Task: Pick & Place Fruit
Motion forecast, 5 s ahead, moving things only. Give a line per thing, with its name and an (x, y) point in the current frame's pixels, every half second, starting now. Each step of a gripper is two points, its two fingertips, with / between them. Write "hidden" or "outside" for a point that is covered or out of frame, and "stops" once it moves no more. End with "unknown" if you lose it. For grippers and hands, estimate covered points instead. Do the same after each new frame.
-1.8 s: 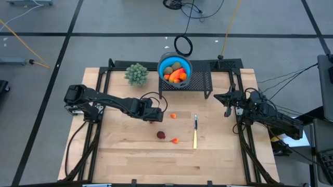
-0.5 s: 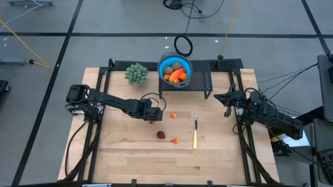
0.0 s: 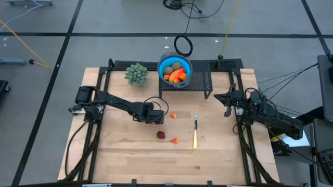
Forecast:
dark red pomegranate: (151, 119) (151, 119) (151, 119) hidden (171, 119) (167, 127) (160, 127) (164, 114) (169, 94) (174, 96) (172, 81)
robot's left gripper: (147, 119)/(157, 120) (148, 119)/(156, 120) (149, 119)/(155, 120) (160, 112)/(165, 116) (177, 116)/(177, 124) (175, 124)/(170, 134) (164, 131)/(156, 141) (172, 110)/(167, 119) (175, 90)/(171, 92) (179, 96)/(179, 98) (178, 82)/(181, 85)

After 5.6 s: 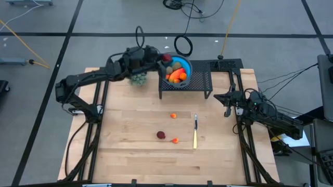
dark red pomegranate: (166, 59) (168, 57) (171, 61) (170, 69) (170, 74) stops
robot's left gripper: (168, 55)/(173, 60) (168, 53)/(173, 58) (172, 58)/(176, 63) (170, 67)/(173, 73) (170, 72)/(173, 78) (170, 71)/(173, 77) (170, 71)/(173, 78) (169, 66)/(173, 74) (170, 84)/(174, 93) (168, 109)/(171, 117) (169, 123)/(169, 134)

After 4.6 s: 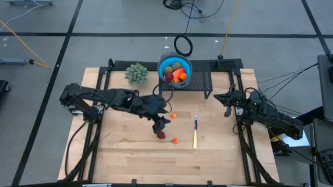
dark red pomegranate: (161, 135) hidden hidden hidden hidden hidden hidden hidden hidden (170, 126) (177, 120)
robot's left gripper: (168, 112)/(171, 120) (169, 126)/(168, 136) (165, 130)/(162, 139) (164, 130)/(160, 138) (161, 131)/(158, 139) (161, 131)/(157, 139) (163, 132)/(159, 139) (164, 131)/(161, 139) (163, 131)/(161, 137) (173, 122)/(171, 129) (182, 119)/(181, 128)

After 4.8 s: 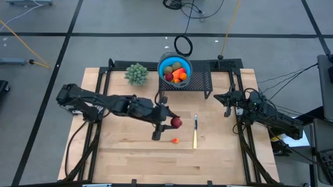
dark red pomegranate: (176, 123) (180, 117) (183, 107) (183, 95) (183, 90) (181, 81) (178, 73) (174, 65) (172, 61) stops
robot's left gripper: (179, 118)/(178, 127) (185, 115)/(183, 124) (186, 103)/(184, 112) (186, 90)/(185, 92) (186, 89)/(187, 94) (180, 71)/(184, 77) (172, 55)/(176, 61) (173, 55)/(176, 61) (170, 59)/(173, 65) stops

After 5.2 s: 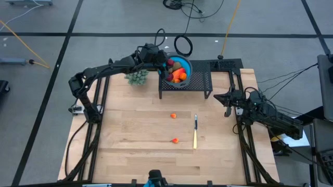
robot's left gripper: (170, 59)/(173, 66) (169, 57)/(172, 65) (170, 71)/(173, 79) (176, 97)/(176, 107) (175, 106)/(176, 116) (180, 116)/(181, 126) (178, 117)/(178, 126) (174, 112)/(175, 120) stops

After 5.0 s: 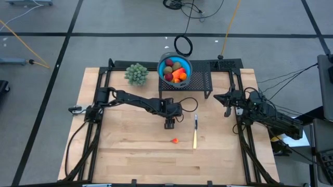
small orange-yellow fruit: hidden hidden hidden hidden (187, 123) (187, 125) (186, 126) (188, 120) (187, 99) (181, 83) (171, 71)
robot's left gripper: (174, 111)/(175, 119) (174, 112)/(174, 120) (174, 115)/(174, 119) (177, 113)/(177, 117) (190, 124)/(188, 128) (190, 126)/(185, 129) (187, 129)/(182, 132) (192, 124)/(190, 127) (191, 101)/(191, 106) (181, 72)/(182, 76) (167, 63)/(169, 66)

